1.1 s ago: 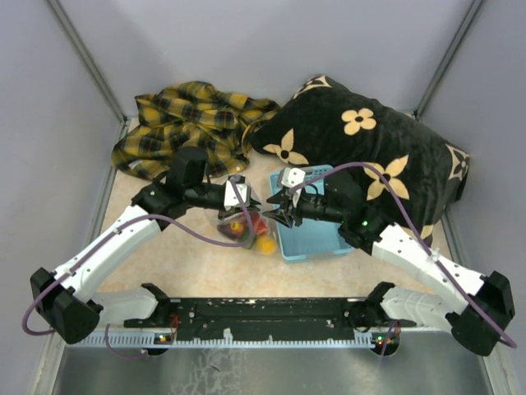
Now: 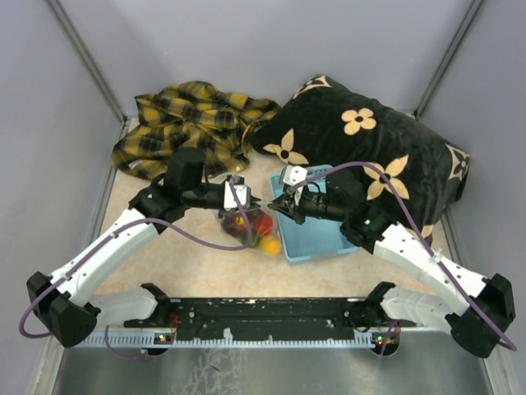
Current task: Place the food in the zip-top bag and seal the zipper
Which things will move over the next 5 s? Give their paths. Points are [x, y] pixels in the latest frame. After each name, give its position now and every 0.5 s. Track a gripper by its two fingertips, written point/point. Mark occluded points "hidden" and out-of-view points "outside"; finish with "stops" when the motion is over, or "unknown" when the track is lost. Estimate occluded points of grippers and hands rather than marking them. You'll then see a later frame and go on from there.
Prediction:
clear zip-top bag of toy food: [248, 226] [245, 219] [236, 212] [241, 221] [241, 223] [241, 224] [244, 220] [245, 218] [244, 215] [236, 215] [232, 219]
robot's left gripper: [259, 203]/[259, 203] [240, 191]/[240, 191] [237, 195]/[237, 195] [243, 201]/[243, 201] [244, 204]/[244, 204] [241, 203]/[241, 203] [230, 205]/[230, 205] [216, 211]/[216, 211] [200, 216]/[200, 216] [182, 208]/[182, 208] [178, 210]/[178, 210]
robot's right gripper: [268, 204]/[269, 203] [277, 200]/[277, 200] [264, 207]/[270, 188] [258, 211]/[258, 186] [247, 209]/[245, 198] [249, 199]/[249, 198] [265, 188]/[265, 187] [269, 185]/[270, 185] [272, 182]/[272, 181] [261, 177]/[261, 176] [249, 168]/[250, 167]

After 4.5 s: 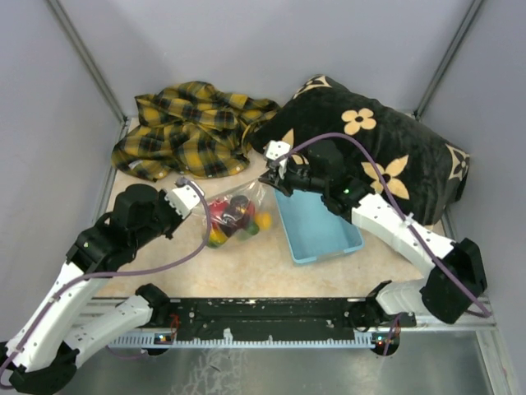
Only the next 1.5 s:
clear zip-top bag of toy food: [236, 215] [232, 219] [228, 226] [243, 255]
robot's left gripper: [182, 209]/[182, 209] [178, 209]/[178, 209] [174, 214]/[188, 228] [151, 199]/[182, 219]
robot's right gripper: [261, 177]/[261, 177] [249, 167]/[249, 167] [259, 197]/[264, 185] [288, 175]/[310, 158]

